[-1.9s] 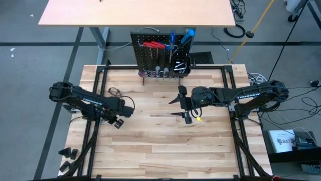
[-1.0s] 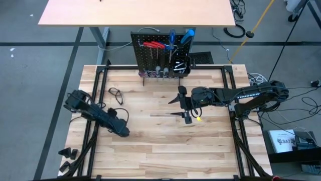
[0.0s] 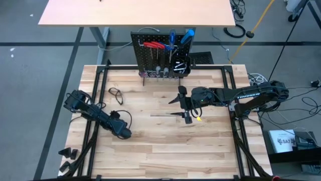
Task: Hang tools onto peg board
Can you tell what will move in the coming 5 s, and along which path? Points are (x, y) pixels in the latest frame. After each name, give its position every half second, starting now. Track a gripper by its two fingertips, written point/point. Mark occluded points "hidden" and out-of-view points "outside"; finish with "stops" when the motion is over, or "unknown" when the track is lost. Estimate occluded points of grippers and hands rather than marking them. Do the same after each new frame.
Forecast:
small silver socket: hidden hidden hidden hidden hidden hidden (146, 102) (160, 98) hidden hidden hidden
robot's left gripper: (103, 122)/(103, 122) (103, 119)/(103, 119) (102, 125)/(102, 125) (99, 127)/(99, 127) (102, 123)/(102, 123) (110, 111)/(110, 111) (121, 108)/(121, 108) (138, 93)/(138, 93) (139, 87)/(143, 92) (141, 90)/(145, 96) (141, 91)/(145, 98)
robot's right gripper: (170, 113)/(169, 104) (170, 113)/(169, 104) (170, 113)/(169, 104) (170, 113)/(169, 104) (170, 113)/(168, 104) (170, 113)/(168, 103) (170, 106)/(170, 96) (166, 109)/(166, 101) (168, 99)/(173, 95) (178, 101)/(179, 100) (177, 100)/(179, 98)

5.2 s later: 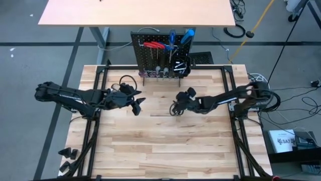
robot's left gripper: (141, 91)/(145, 98) (141, 92)/(145, 98) (141, 92)/(146, 99) (141, 92)/(145, 99) (142, 94)/(145, 102) (139, 97)/(141, 106) (132, 92)/(134, 100) (130, 89)/(133, 97) (129, 88)/(133, 96) (119, 82)/(125, 85) (122, 86)/(127, 87)
robot's right gripper: (173, 100)/(178, 95) (181, 112)/(183, 103) (182, 110)/(182, 103) (183, 113)/(183, 109) (181, 109)/(181, 107) (177, 96)/(177, 95) (184, 69)/(184, 68) (179, 65)/(181, 63) (179, 67)/(183, 63) (178, 95)/(180, 90) (177, 107)/(179, 103)

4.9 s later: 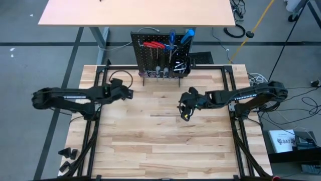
coiled black cable: hidden hidden hidden hidden hidden (129, 87) (134, 83) (138, 74) (140, 65) (139, 63) (139, 61)
robot's left gripper: (121, 85)/(127, 87) (122, 90)/(127, 91) (126, 93)/(131, 94) (128, 94)/(129, 95) (127, 92)/(128, 92) (131, 98)/(131, 98) (135, 93)/(135, 93) (134, 76)/(134, 76) (133, 71)/(133, 71) (133, 68)/(133, 68) (132, 67)/(132, 68)

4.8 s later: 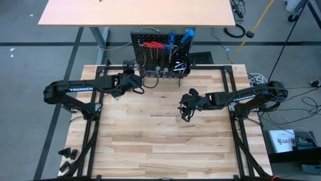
robot's left gripper: (132, 67)/(132, 68) (131, 65)/(131, 66) (131, 66)/(131, 66) (132, 64)/(132, 64) (131, 64)/(131, 64) (133, 64)/(133, 65) (134, 61)/(134, 66) (131, 62)/(131, 68) (127, 65)/(128, 72) (121, 92)/(125, 97) (112, 100)/(118, 103)

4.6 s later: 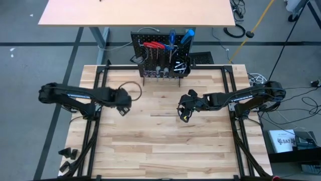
robot's left gripper: (119, 97)/(123, 102) (114, 98)/(120, 101) (113, 96)/(119, 97) (113, 97)/(119, 97) (113, 97)/(119, 98) (114, 97)/(120, 98) (117, 99)/(120, 99) (119, 98)/(122, 99) (120, 98)/(123, 99) (119, 100)/(122, 101) (124, 100)/(126, 101)

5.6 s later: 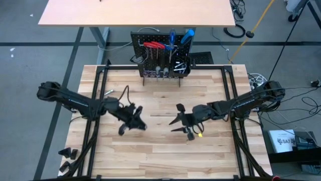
small silver socket: hidden hidden (138, 146) (142, 142) (148, 135) (150, 133) (152, 131) (152, 129) (152, 129) hidden hidden
robot's left gripper: (147, 126)/(146, 127) (133, 153)/(131, 155) (137, 152)/(135, 154) (145, 140)/(143, 143) (150, 135)/(149, 137) (151, 134)/(150, 137) (153, 129)/(152, 132) (154, 128)/(153, 130) (154, 128)/(153, 130) (155, 123)/(154, 128) (150, 114)/(151, 122)
robot's right gripper: (171, 130)/(169, 125) (172, 136)/(169, 130) (172, 142)/(169, 136) (160, 138)/(160, 133) (150, 140)/(150, 133) (151, 133)/(152, 127) (151, 134)/(152, 128) (150, 129)/(151, 124) (150, 129)/(150, 125) (151, 127)/(151, 124) (154, 117)/(155, 114)

